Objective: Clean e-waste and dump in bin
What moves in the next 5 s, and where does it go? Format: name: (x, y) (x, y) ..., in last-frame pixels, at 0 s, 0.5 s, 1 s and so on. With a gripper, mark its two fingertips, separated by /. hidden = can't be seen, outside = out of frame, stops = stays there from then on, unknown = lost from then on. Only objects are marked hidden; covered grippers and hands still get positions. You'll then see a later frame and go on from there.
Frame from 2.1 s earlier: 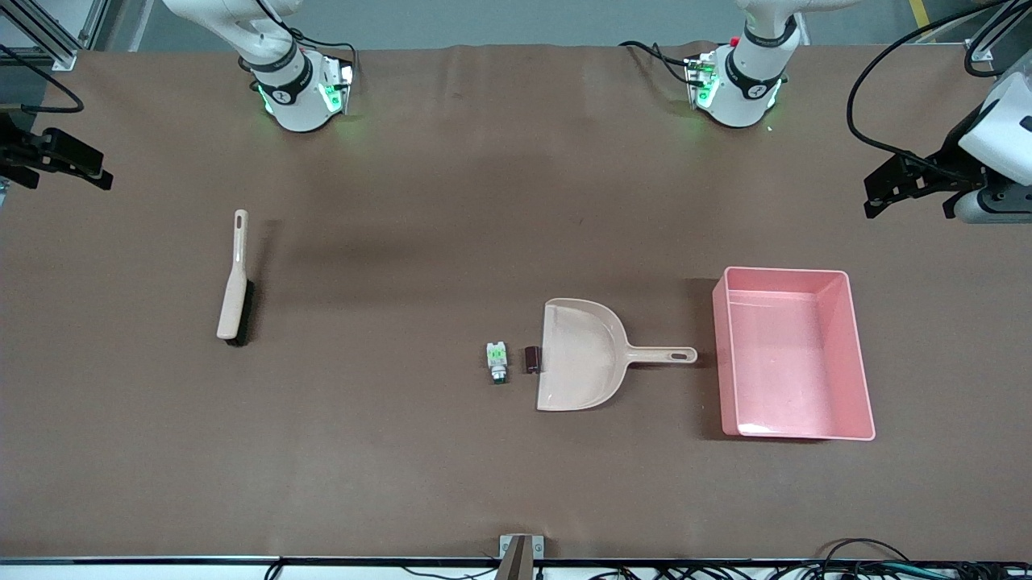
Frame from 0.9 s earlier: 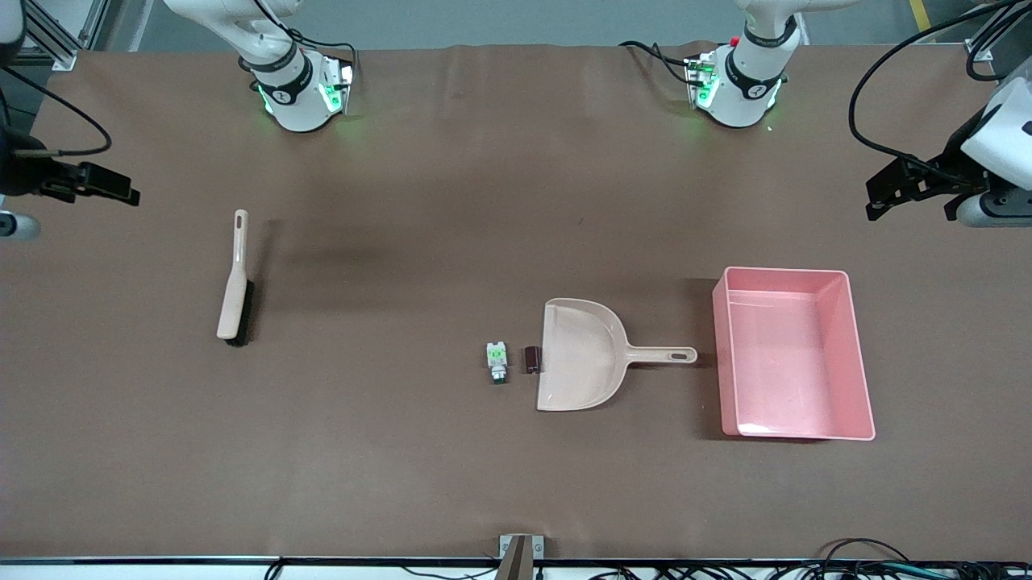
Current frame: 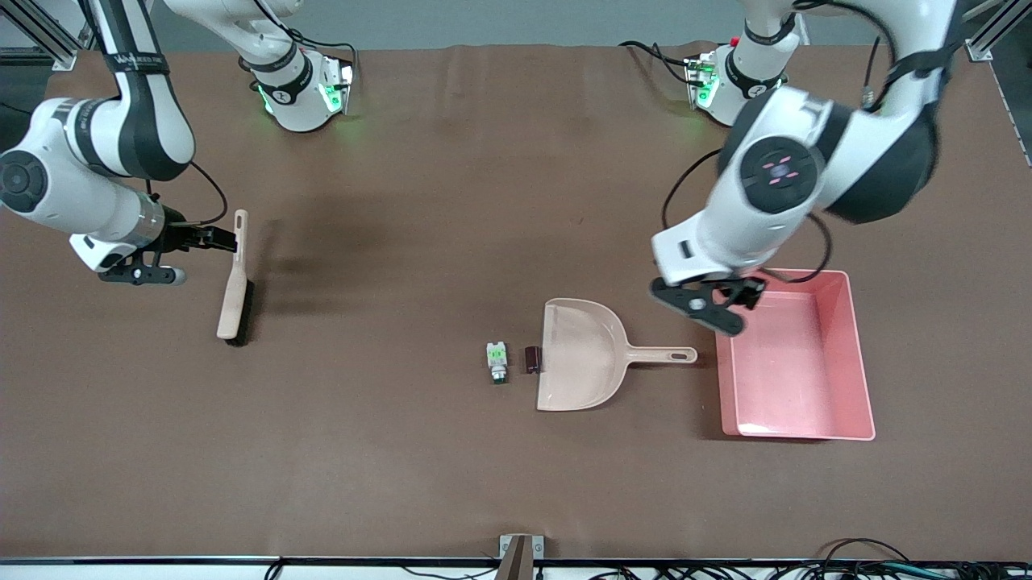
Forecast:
hand brush with black bristles: (237, 285) (237, 285) (237, 285) (237, 285) (238, 285) (238, 285) (242, 284) (257, 284) (305, 293) (354, 302) (419, 310)
robot's left gripper: (675, 278)/(728, 303) (654, 300)/(684, 341) (663, 319)/(676, 363) (651, 326)/(656, 368) (647, 328)/(647, 368) (643, 335)/(642, 372) (646, 339)/(644, 373) (646, 341)/(644, 371) (647, 348)/(646, 367) stops
robot's right gripper: (188, 246)/(232, 247) (196, 247)/(237, 246) (213, 249)/(252, 248) (221, 249)/(254, 248) (229, 250)/(251, 249) (233, 250)/(248, 249) (235, 249)/(246, 249) (248, 247)/(259, 248) (264, 262)/(276, 262) (336, 267)/(348, 268) (434, 276)/(445, 278)

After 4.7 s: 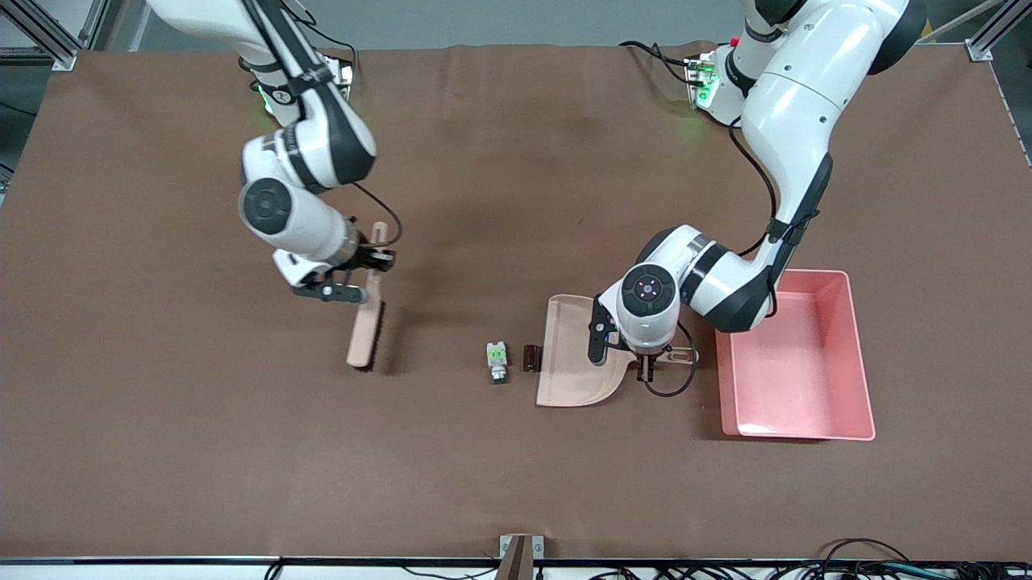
hand brush with black bristles: (369, 304) (442, 312) (467, 305) (478, 305) (488, 306) (502, 306) (516, 304) (527, 302) (538, 300) (548, 298) (560, 293)
green and white electronic module: (497, 362) (497, 362) (497, 362) (499, 363) (502, 364) (513, 364) (527, 363) (537, 362) (544, 362) (551, 362) (563, 361)
dark cylindrical capacitor: (532, 358) (535, 358) (535, 358) (535, 358) (535, 358) (537, 358) (546, 358) (564, 362) (586, 368) (608, 375) (611, 375)
robot's right gripper: (371, 265)/(383, 267) (451, 279)/(462, 281) (472, 271)/(483, 273) (489, 271)/(500, 273) (490, 273)/(502, 274) (501, 273)/(513, 274) (514, 272)/(525, 273) (525, 266)/(537, 267) (535, 264)/(546, 265) (547, 264)/(559, 265) (561, 258)/(573, 259)

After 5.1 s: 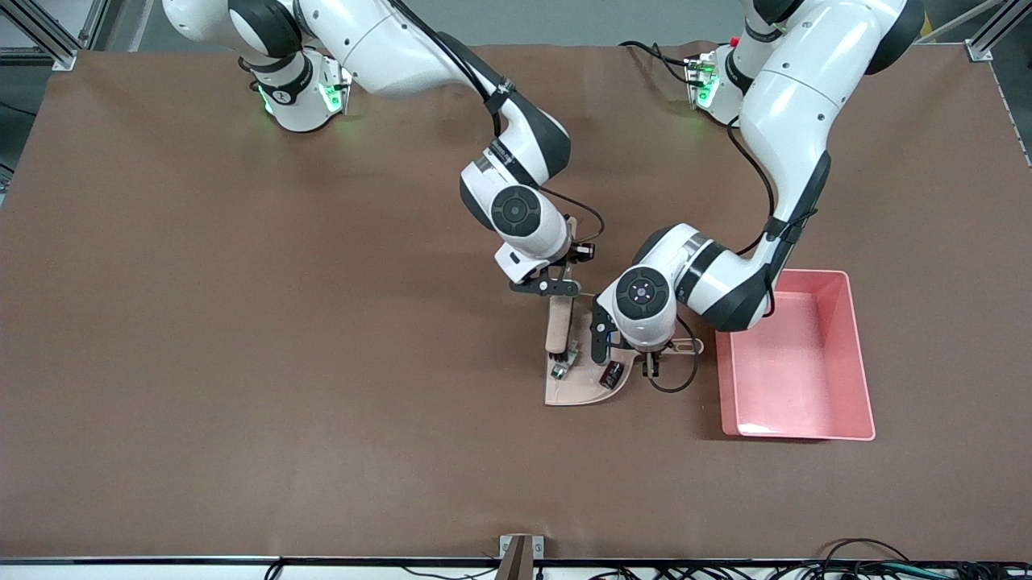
hand brush with black bristles: (561, 292) (570, 281) (542, 291) (450, 316) (356, 316) (298, 298) (251, 284) (247, 280) (283, 270) (303, 263) (302, 264)
beige dustpan: (605, 350) (608, 350) (608, 352) (595, 360) (586, 369) (594, 377) (604, 380) (611, 369) (609, 360) stops
green and white electronic module: (564, 361) (569, 362) (568, 364) (554, 372) (532, 376) (515, 372) (503, 369) stops
dark cylindrical capacitor: (611, 375) (614, 375) (614, 378) (592, 382) (538, 402) (474, 441) (419, 490) (397, 535) hidden hidden hidden
robot's left gripper: (653, 342)/(653, 358) (657, 343)/(658, 359) (659, 344)/(659, 360) (640, 354)/(640, 370) (623, 358)/(624, 375) (631, 359)/(633, 376) (656, 366)/(659, 383) (661, 355)/(663, 370) (656, 353)/(657, 369) (661, 351)/(662, 367) (664, 351)/(666, 368)
robot's right gripper: (563, 257)/(575, 257) (579, 242)/(591, 243) (547, 253)/(559, 254) (460, 280)/(473, 282) (348, 285)/(361, 287) (272, 258)/(285, 259) (254, 247)/(265, 248) (238, 244)/(250, 244) (309, 262)/(310, 262) (450, 328)/(456, 330) (518, 358)/(519, 359)

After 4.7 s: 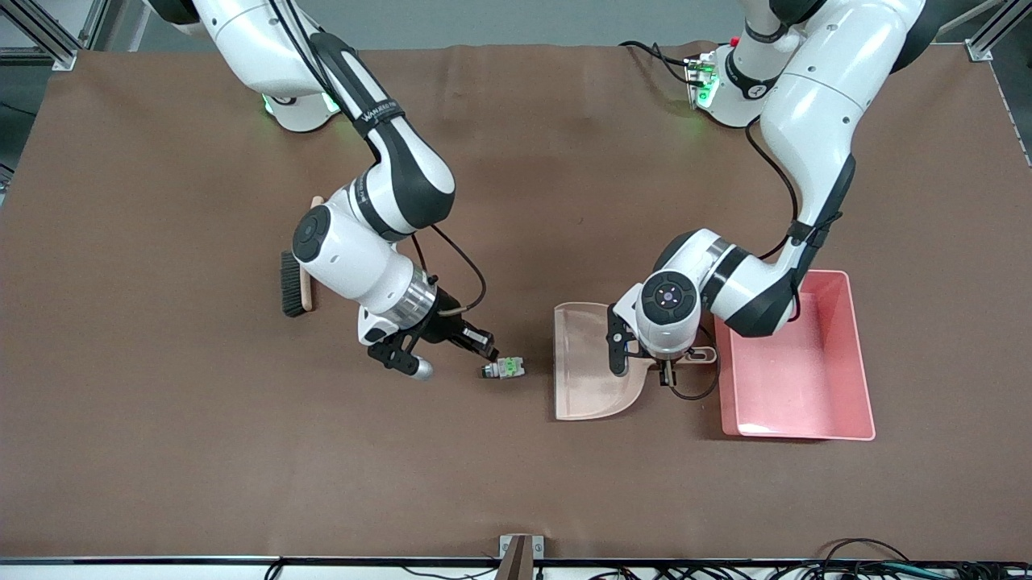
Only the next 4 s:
robot's left gripper: (664, 352)/(666, 368) (664, 351)/(666, 367) (665, 349)/(667, 366) (660, 345)/(661, 363) (663, 348)/(663, 364) (666, 348)/(665, 367) (671, 341)/(687, 387) (700, 363)/(753, 387) (764, 370)/(829, 371)
robot's right gripper: (497, 358)/(497, 358) (509, 365)/(511, 366) (434, 379)/(458, 389) (348, 384)/(389, 396) (290, 378)/(336, 385) (283, 370)/(329, 376) stops

